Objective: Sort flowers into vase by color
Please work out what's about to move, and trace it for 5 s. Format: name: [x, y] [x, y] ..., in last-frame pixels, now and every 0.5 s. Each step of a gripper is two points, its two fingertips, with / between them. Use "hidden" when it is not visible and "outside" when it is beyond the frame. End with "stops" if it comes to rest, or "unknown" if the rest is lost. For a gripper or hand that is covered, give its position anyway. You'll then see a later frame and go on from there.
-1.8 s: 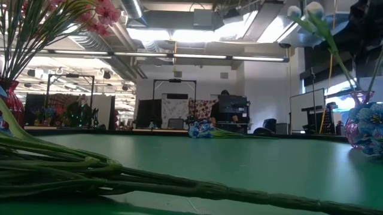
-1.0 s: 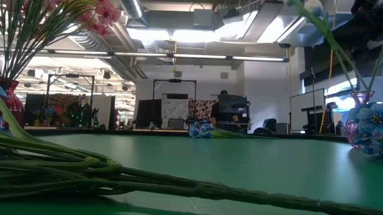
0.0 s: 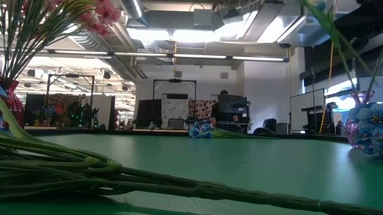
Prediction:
white and blue tulip: [335, 33] [338, 81] [341, 128] [341, 137] [341, 137] [341, 137] [342, 137] [341, 134] [325, 80] [318, 35] [344, 26]
black robot gripper: [329, 31]/[334, 35] [337, 40]/[345, 45] [345, 49]/[357, 56] [320, 54]/[340, 53] [293, 72]/[308, 70] [310, 116]/[323, 115] [316, 137]/[327, 136] [312, 134]/[316, 133] [308, 70]/[313, 70] [305, 19]/[310, 19] outside

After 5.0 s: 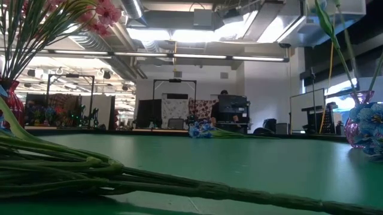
white and blue tulip: [344, 26] [339, 26] [335, 25] [326, 41] [316, 67] [301, 104] [301, 135] [301, 140] stops
pink glass vase: [361, 122] hidden hidden hidden hidden hidden hidden hidden hidden hidden [378, 134]
black robot gripper: outside outside [323, 2]/[329, 2] [310, 22]/[315, 23] [287, 56]/[291, 57] [265, 93]/[269, 94] [268, 111]/[277, 114] [306, 109]/[320, 115] [358, 130]/[372, 134] [371, 140]/[382, 143] [376, 142]/[382, 145]

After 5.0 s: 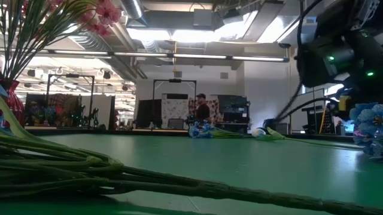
pink glass vase: [378, 134] hidden [326, 123] [312, 132] [312, 132] [312, 132] [323, 134] [333, 136] [336, 133] [337, 133] [331, 128]
black robot gripper: [376, 142]/[382, 145] [379, 140]/[382, 142] [345, 130]/[350, 131] [326, 136]/[335, 135] [307, 88]/[325, 96] [327, 99]/[337, 103] [327, 117]/[335, 121] [329, 126]/[336, 129] [333, 110]/[340, 112] [315, 134]/[322, 136] [310, 136]/[316, 138]

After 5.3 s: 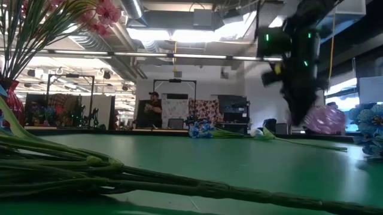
white and blue tulip: [295, 142] [295, 142] [295, 142] [295, 142] [295, 142] [292, 142] [280, 141] [277, 141] [273, 141] stops
pink glass vase: [319, 120] [302, 109] [296, 105] [296, 112] [287, 119] [279, 122] [276, 122] stops
black robot gripper: [294, 124]/[297, 126] [283, 102]/[286, 104] [282, 91]/[284, 93] [281, 98]/[284, 100] [273, 105]/[275, 107] [267, 109]/[270, 111] [264, 110]/[268, 113] [265, 116]/[274, 118] [270, 119]/[285, 121] [296, 115]/[314, 118] [286, 134]/[301, 142]

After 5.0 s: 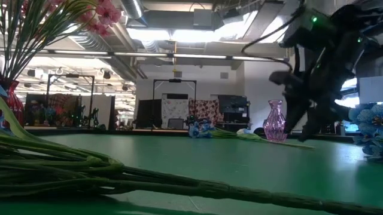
white and blue tulip: [272, 141] [268, 142] [266, 136] [268, 136] [270, 136] [272, 136] [214, 23] [235, 35] [257, 47] [265, 63] [265, 81]
black robot gripper: [286, 134]/[301, 142] [288, 146]/[293, 147] [311, 132]/[317, 133] [285, 132]/[292, 133] [259, 132]/[266, 133] [232, 132]/[241, 133] [212, 24]/[217, 26] [231, 28]/[235, 30] [250, 31]/[254, 34] [261, 34]/[266, 38] [266, 37]/[274, 42]

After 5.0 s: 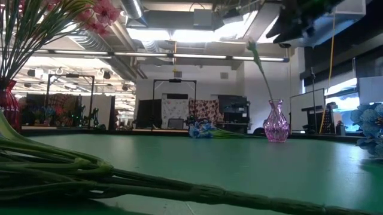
white and blue tulip: hidden hidden hidden hidden hidden [332, 137] [337, 145] [340, 149] hidden hidden hidden
blue flower bunch: [371, 131] [371, 131] [371, 131] [371, 131] [371, 131] [371, 131] [371, 131] [371, 131] [365, 131] [358, 132] [351, 132]
black robot gripper: [266, 37]/[274, 42] [300, 62]/[321, 71] [334, 88]/[367, 99] [367, 124]/[380, 129] [367, 122]/[376, 124] [328, 112]/[338, 112] [361, 109]/[371, 110] [367, 139]/[382, 142] [352, 146]/[376, 149] [334, 146]/[368, 149] [317, 146]/[361, 149]

